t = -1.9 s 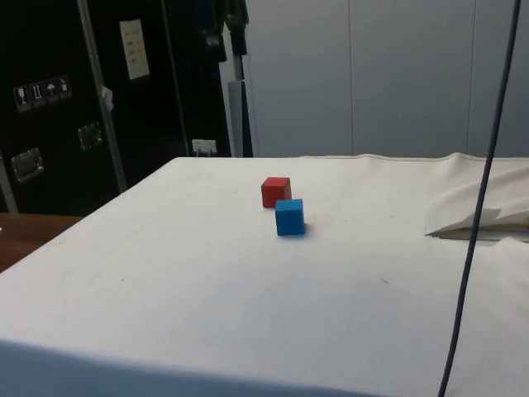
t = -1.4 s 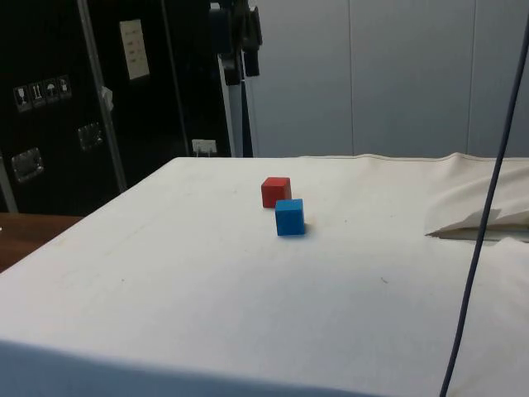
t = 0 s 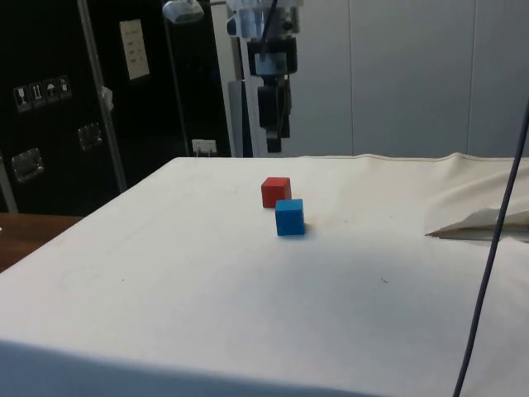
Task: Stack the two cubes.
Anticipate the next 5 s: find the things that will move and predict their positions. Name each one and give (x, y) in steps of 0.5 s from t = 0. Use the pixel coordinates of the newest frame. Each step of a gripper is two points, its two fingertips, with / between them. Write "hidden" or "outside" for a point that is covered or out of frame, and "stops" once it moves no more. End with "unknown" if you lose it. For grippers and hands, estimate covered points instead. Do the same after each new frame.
blue cube: (289, 217) (289, 217) (289, 217) (289, 217) (289, 217) (289, 217) (289, 216) (283, 205) (277, 192) (269, 174) (261, 155)
robot gripper: (274, 151)/(283, 136) (279, 179)/(287, 160) (282, 197)/(289, 177) (287, 206)/(293, 186) (288, 214)/(294, 194) (288, 223)/(293, 203) (289, 225)/(292, 210) (283, 213)/(286, 199) (276, 201)/(280, 187) (268, 182)/(273, 169) (260, 163)/(265, 152)

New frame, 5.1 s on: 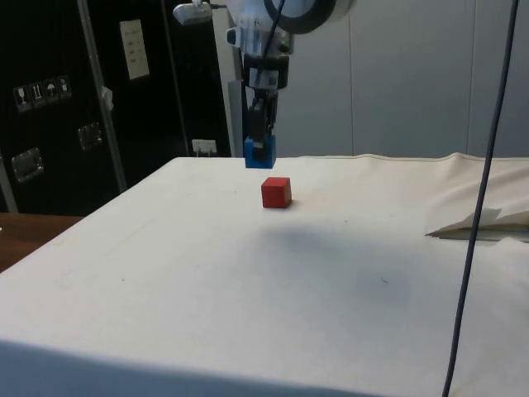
blue cube: (260, 151) (262, 146) (264, 143) (267, 146) (270, 152) (271, 159) (272, 162) (273, 166) stops
robot gripper: (259, 159)/(264, 148) (260, 153)/(266, 143) (262, 149)/(269, 139) (264, 152)/(272, 143) (266, 159)/(275, 150) (267, 166)/(277, 156) (269, 169)/(278, 159) (270, 173)/(279, 162) stops

